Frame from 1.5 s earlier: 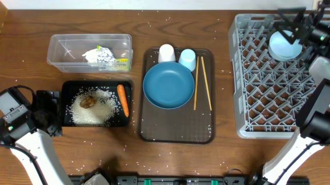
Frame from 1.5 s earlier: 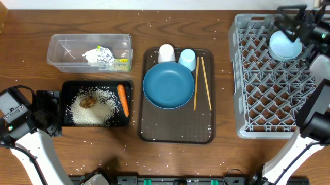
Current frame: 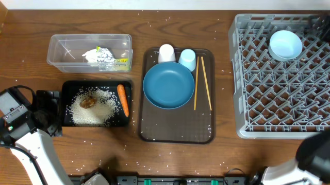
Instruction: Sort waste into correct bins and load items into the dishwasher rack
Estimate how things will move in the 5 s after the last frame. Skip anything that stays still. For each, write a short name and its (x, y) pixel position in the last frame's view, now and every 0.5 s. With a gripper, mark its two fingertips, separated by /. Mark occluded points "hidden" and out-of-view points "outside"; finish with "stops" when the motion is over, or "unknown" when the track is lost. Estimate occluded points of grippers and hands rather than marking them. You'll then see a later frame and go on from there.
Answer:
small light blue bowl: (285, 45) (285, 45) (285, 45) hidden hidden hidden hidden (286, 42) (280, 37) (270, 34) (276, 39)
robot's right gripper: (316, 15)/outside (311, 11)/outside (258, 36)/(276, 35) (259, 45)/(273, 43) (266, 45)/(278, 44) (267, 47)/(274, 47) (270, 47)/(270, 47) (281, 33)/(281, 33) (267, 34)/(267, 34) (270, 30)/(270, 30) (276, 33)/(276, 33)

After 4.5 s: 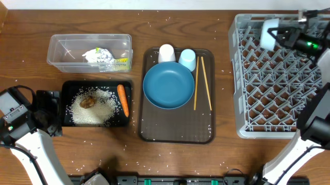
small light blue bowl: (270, 34) (276, 39) (279, 45) (282, 50) (284, 59) stops
robot's right gripper: (270, 30)/(270, 30) (276, 33)/(276, 33) (282, 40)/(282, 40) (292, 44)/(293, 52) (309, 21)/(323, 36) (204, 38)/(225, 38) (146, 94)/(164, 81) (147, 104)/(161, 91) (150, 106)/(159, 98) (154, 102)/(155, 102) (152, 96)/(152, 96)

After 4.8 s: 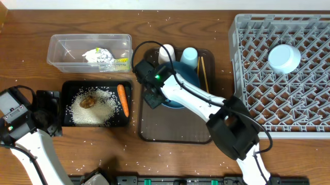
large dark blue plate: (174, 85) (174, 78) (216, 71) (260, 67) (293, 71) (291, 76) (290, 81) (296, 85) (302, 104) (301, 107) (300, 106)
robot's right gripper: (156, 99)/(156, 99) (154, 87)/(154, 87) (208, 65)/(208, 65) (265, 56)/(265, 56) (294, 60)/(294, 60) (284, 70)/(284, 70) (296, 71)/(296, 72) (307, 75)/(308, 79) (322, 79)/outside (300, 75)/(321, 96) (263, 68)/(284, 81)

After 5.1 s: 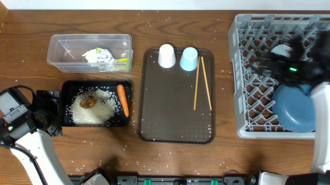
light blue cup: (189, 59) (189, 59) (189, 59) (189, 59) (191, 58) (254, 27) (328, 42) (313, 65) stops
robot's right gripper: (245, 63)/(266, 70) (180, 56)/(203, 51) (180, 60)/(202, 56) (179, 59)/(199, 56) (185, 57)/(197, 55) (244, 19)/(261, 21) outside (320, 47)/outside (306, 23)/(328, 32) (176, 40)/(198, 33) (151, 58)/(171, 49)

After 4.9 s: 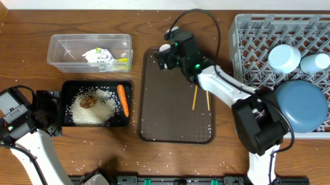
pinkish white cup: (167, 56) (164, 55) (164, 55) (166, 53) (229, 14) hidden hidden (329, 79) stops
robot's right gripper: (154, 56)/(175, 46) (156, 58)/(176, 50) (158, 56)/(173, 51) (164, 51)/(174, 48) (232, 13)/(245, 14) outside outside outside (324, 28)/outside (202, 49)/(223, 50) (179, 79)/(202, 81)

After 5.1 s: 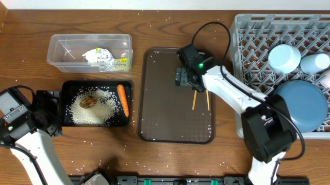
wooden chopstick: (197, 83) (197, 83) (197, 83) (205, 70) (234, 45) (257, 37) hidden hidden hidden hidden hidden
wooden chopstick: (207, 83) (207, 83) (207, 83) (207, 83) (207, 83) (207, 83) (207, 83) (207, 83) (207, 83) (207, 79) (206, 73)
robot's right gripper: (181, 81)/(201, 84) (185, 86)/(199, 88) (195, 84)/(198, 85) (198, 82)/(198, 82) (240, 43)/(240, 43) (256, 42)/(256, 42) (240, 50)/(253, 51) (198, 62)/(219, 62) (191, 75)/(212, 73) (196, 78)/(205, 77) (199, 80)/(199, 80)

